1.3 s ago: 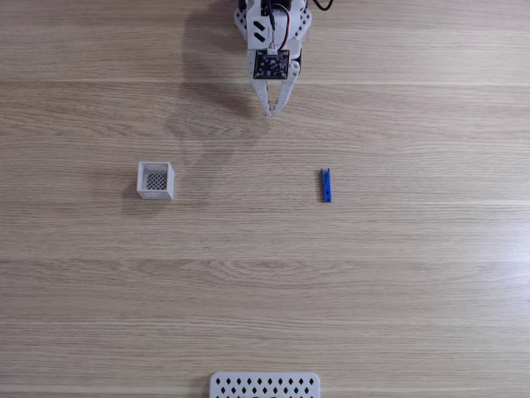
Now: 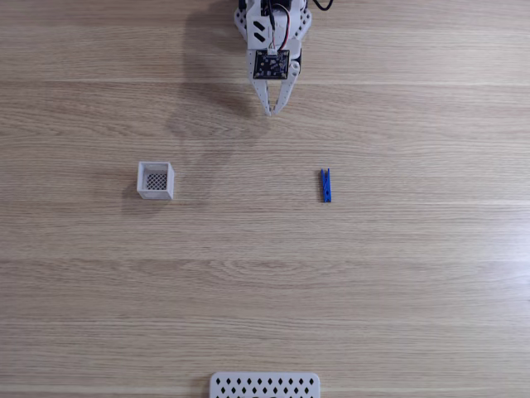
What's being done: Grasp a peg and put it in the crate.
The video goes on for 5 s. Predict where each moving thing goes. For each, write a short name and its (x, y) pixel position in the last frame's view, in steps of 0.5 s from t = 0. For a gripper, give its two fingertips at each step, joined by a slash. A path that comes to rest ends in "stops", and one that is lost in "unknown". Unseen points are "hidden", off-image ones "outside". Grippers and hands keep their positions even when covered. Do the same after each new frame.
blue clothes peg: (326, 185) (326, 185) (326, 185) (326, 185) (326, 185) (326, 185) hidden hidden hidden (326, 185) (321, 196)
gripper: (273, 110)/(273, 110) (273, 110)/(273, 110) (273, 110)/(273, 110) (273, 110)/(273, 110) (274, 97)/(274, 97) (304, 151)/(312, 151) (306, 174)/(324, 173) (311, 173)/(328, 172) (314, 174)/(331, 172) (318, 177)/(335, 176) (320, 180)/(327, 180)

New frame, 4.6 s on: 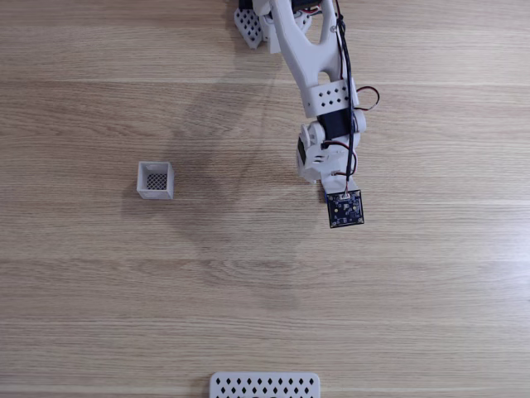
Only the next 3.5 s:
blue clothes peg: (326, 185) (320, 198) (269, 191) (150, 153) (137, 152) (147, 170) (148, 176) (157, 177)
gripper: (318, 177)/(335, 175) (320, 180)/(324, 180) (302, 225)/(307, 225) (133, 150)/(137, 152) (145, 153)/(149, 155) (152, 169)/(156, 171) (151, 172)/(157, 176) (152, 171)/(152, 171)

